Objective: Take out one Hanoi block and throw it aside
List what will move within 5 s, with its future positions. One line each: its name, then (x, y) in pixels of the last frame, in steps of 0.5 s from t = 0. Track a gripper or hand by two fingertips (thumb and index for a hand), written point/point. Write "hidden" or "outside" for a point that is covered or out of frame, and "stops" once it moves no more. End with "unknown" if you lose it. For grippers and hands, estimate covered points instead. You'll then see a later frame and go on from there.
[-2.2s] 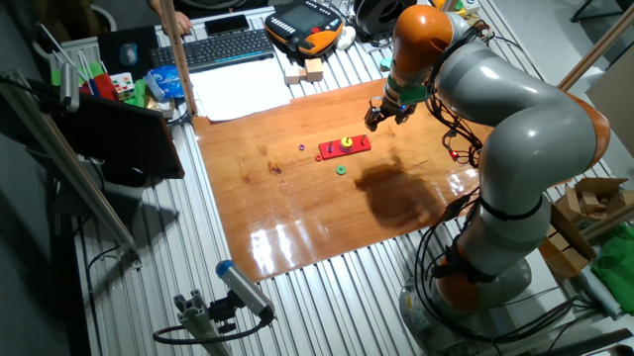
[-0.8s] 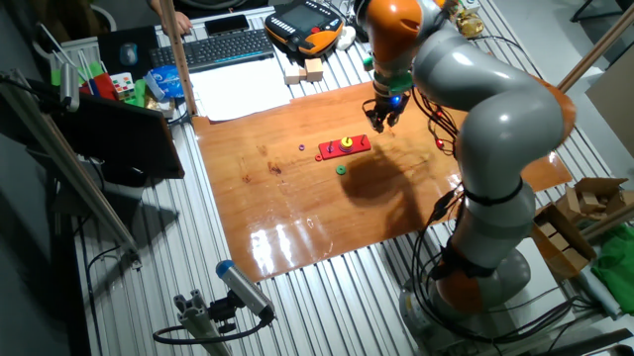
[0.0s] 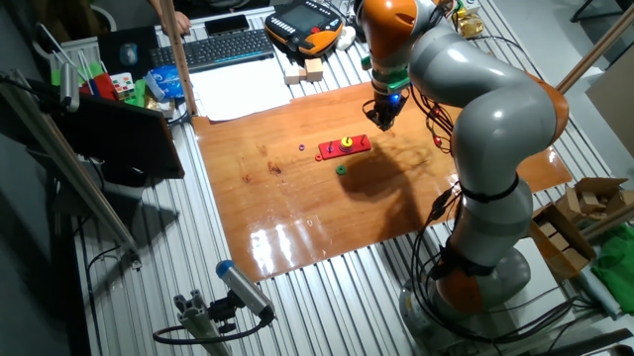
gripper: (383, 127)/(383, 127) (383, 127)/(383, 127) (383, 127)/(383, 127) (383, 127)/(383, 127) (383, 127)/(383, 127) (380, 127)/(380, 127) (367, 125)/(374, 122) (349, 130)/(365, 123) (343, 134)/(361, 127) (340, 136)/(357, 129) (338, 138)/(355, 132)

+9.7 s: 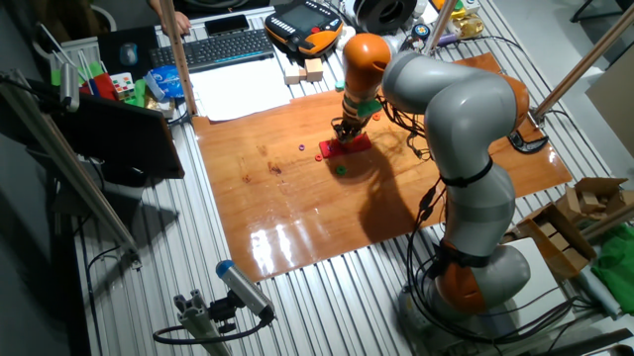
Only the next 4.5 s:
yellow Hanoi ring: (346, 136) (345, 132) (342, 129) (336, 132) (332, 136) (328, 146) (326, 160) (325, 166) stops
human hand: (191, 27)/(188, 34) (191, 27)/(188, 34) (191, 27)/(188, 34) (191, 27)/(188, 34) (191, 27)/(188, 34) (191, 27)/(188, 34) (191, 27)/(188, 34) (191, 27)/(188, 34) (193, 19)/(189, 29) (239, 26)/(240, 38)
gripper: (342, 139)/(351, 135) (343, 134)/(352, 130) (339, 131)/(348, 127) (332, 132)/(342, 129) (327, 138)/(337, 136) (325, 140)/(336, 138) (323, 140)/(338, 137) (336, 140)/(342, 138) (344, 140)/(344, 140) (345, 140)/(345, 140)

